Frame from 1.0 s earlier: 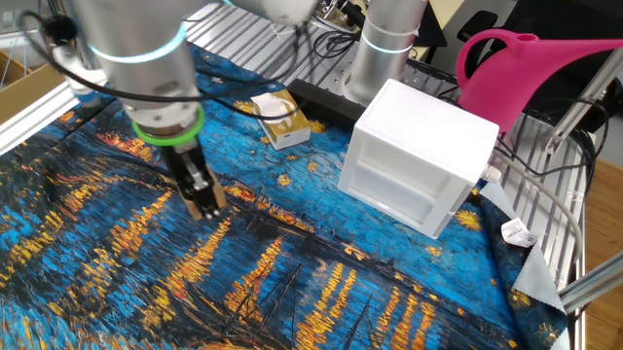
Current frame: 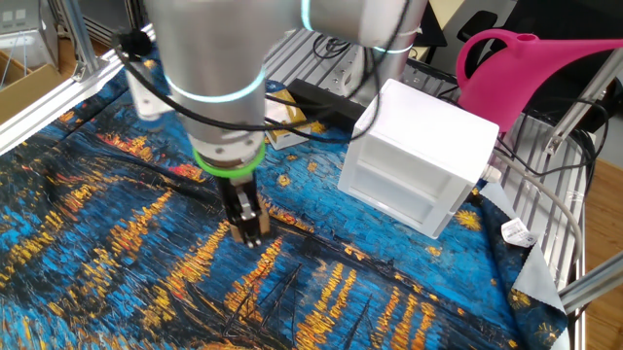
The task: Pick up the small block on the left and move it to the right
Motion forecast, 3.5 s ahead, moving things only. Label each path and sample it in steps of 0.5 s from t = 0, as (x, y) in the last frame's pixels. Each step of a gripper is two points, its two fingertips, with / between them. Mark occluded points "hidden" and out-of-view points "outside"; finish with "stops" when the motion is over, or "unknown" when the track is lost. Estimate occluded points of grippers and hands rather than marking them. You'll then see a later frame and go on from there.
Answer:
wooden block: (249, 224) (250, 226) (251, 229) (257, 234) (282, 245) stops
gripper: (248, 237)/(236, 208) (250, 250)/(240, 219) (252, 247)/(243, 217) (252, 248)/(243, 217) (254, 251)/(242, 210) (255, 250)/(242, 210) (254, 251)/(243, 211) (255, 243)/(243, 199)

